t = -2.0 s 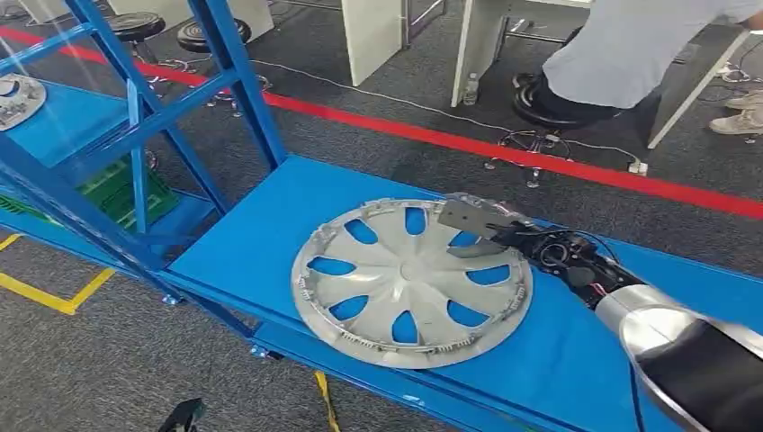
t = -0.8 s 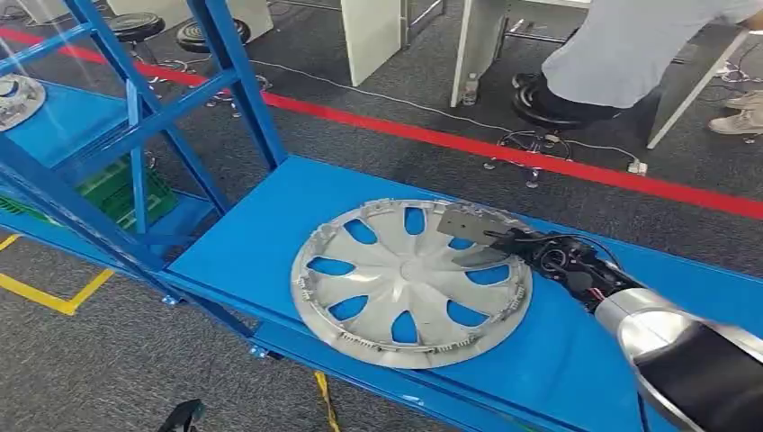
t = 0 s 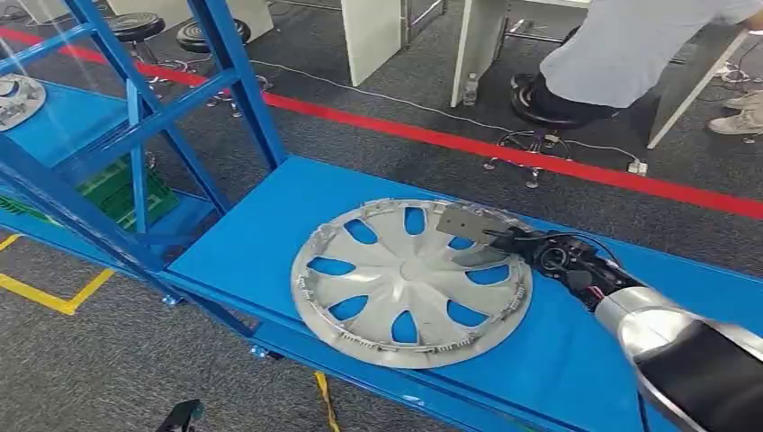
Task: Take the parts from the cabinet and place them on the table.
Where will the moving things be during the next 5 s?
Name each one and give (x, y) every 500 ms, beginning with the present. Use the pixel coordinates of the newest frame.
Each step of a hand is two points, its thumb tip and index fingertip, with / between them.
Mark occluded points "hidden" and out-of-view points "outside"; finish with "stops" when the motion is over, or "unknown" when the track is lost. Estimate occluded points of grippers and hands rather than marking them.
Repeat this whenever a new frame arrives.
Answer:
silver hubcap: (411, 282) (417, 279) (421, 274) (420, 276) (417, 282) (422, 288) (424, 291) stops
right robot hand: (453, 259)/(449, 209) (467, 255)/(463, 205) (473, 254)/(470, 204) (476, 250)/(472, 207) (485, 234)/(476, 213) (486, 234)/(478, 213) (484, 238)/(478, 213) (480, 246)/(475, 212) (476, 254)/(473, 210) (479, 241)/(475, 213) (482, 235)/(475, 216)

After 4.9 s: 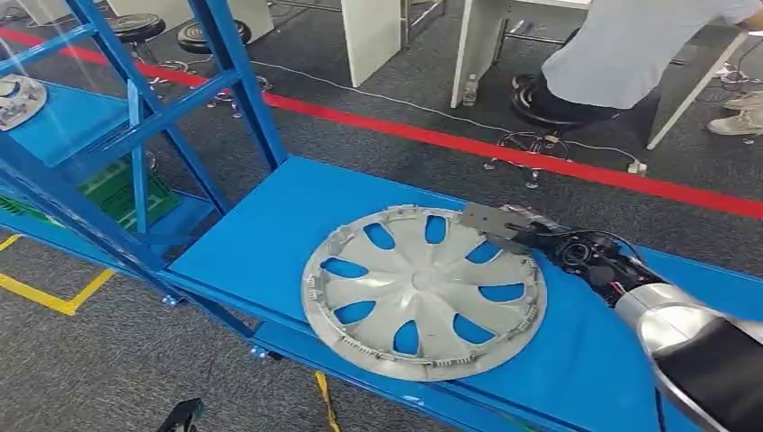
silver hubcap: (424, 292) (427, 306) (427, 310) (421, 318) stops
right robot hand: (483, 235)/(476, 215) (479, 236)/(473, 220) (475, 228)/(460, 217) (469, 215)/(448, 200) (465, 197)/(444, 181) (448, 197)/(432, 181) (421, 217)/(432, 168) (419, 219)/(429, 170) (420, 225)/(425, 176) (428, 237)/(421, 188) (436, 248)/(417, 200)

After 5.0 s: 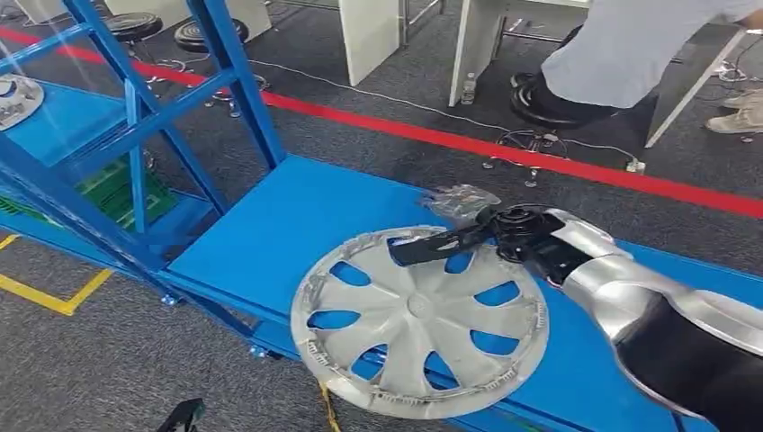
right robot hand: (436, 248)/(417, 200) (431, 251)/(406, 201) (426, 254)/(394, 202) (423, 256)/(387, 203) (423, 257)/(387, 204) (409, 268)/(374, 216) (418, 279)/(381, 233) (419, 279)/(384, 233) (433, 272)/(399, 224) (460, 256)/(429, 205) (462, 256)/(432, 206)

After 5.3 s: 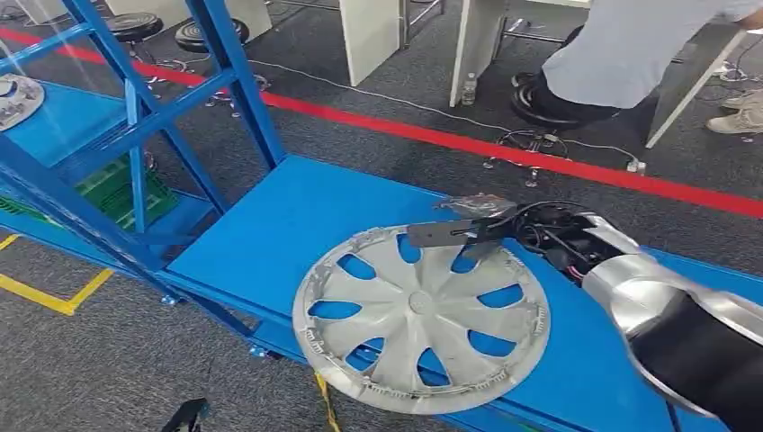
silver hubcap: (421, 316) (420, 321) (418, 328) (421, 336) (428, 345) (392, 313) (356, 282) (342, 242) (347, 227) (388, 201) (461, 209)
right robot hand: (464, 255)/(434, 206) (459, 270)/(429, 221) (454, 268)/(429, 230) (451, 263)/(430, 233) (451, 263)/(429, 236) (439, 235)/(426, 212) (427, 208)/(423, 187) (436, 184)/(437, 164) (444, 179)/(449, 158) (461, 166)/(464, 145) (485, 179)/(484, 153)

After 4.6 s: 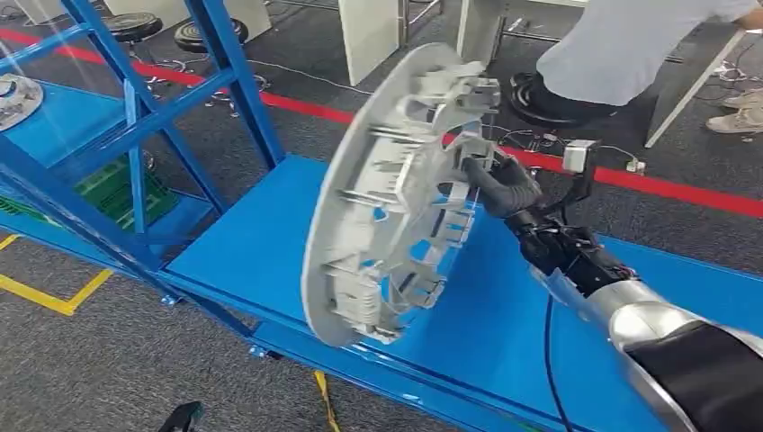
silver hubcap: (398, 196) (477, 212) (513, 238) (549, 264) (577, 288) (571, 306) (561, 311) (538, 291) (508, 276) (497, 270) (498, 271)
right robot hand: (465, 164)/(467, 142) (490, 183)/(489, 156) (465, 186)/(455, 161) (440, 189)/(421, 165) (415, 193)/(388, 171) (393, 205)/(366, 182) (384, 209)/(358, 186) (388, 197)/(361, 176) (405, 187)/(376, 166) (411, 183)/(383, 162) (410, 183)/(381, 163)
left robot hand: outside outside outside outside (210, 421)/(194, 415) (214, 425)/(205, 406) (214, 419)/(206, 407) (222, 408)/(203, 415) (224, 412)/(201, 414) stops

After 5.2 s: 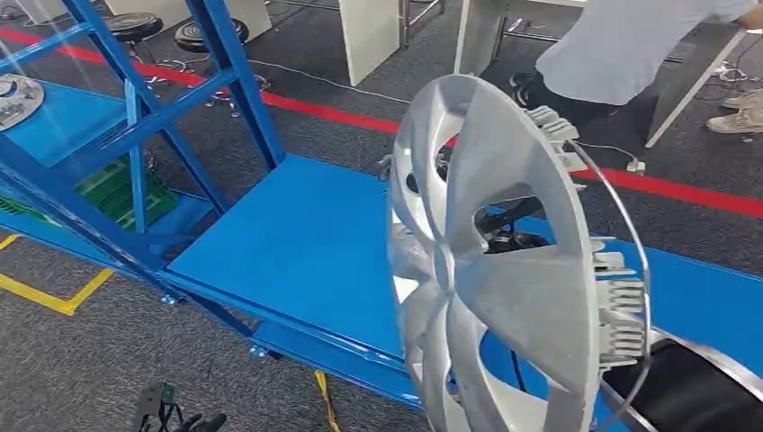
silver hubcap: (497, 271) (499, 271) (500, 272) (504, 271) (508, 271) (507, 272) (509, 271) (508, 270) (507, 270) (517, 273) (521, 273)

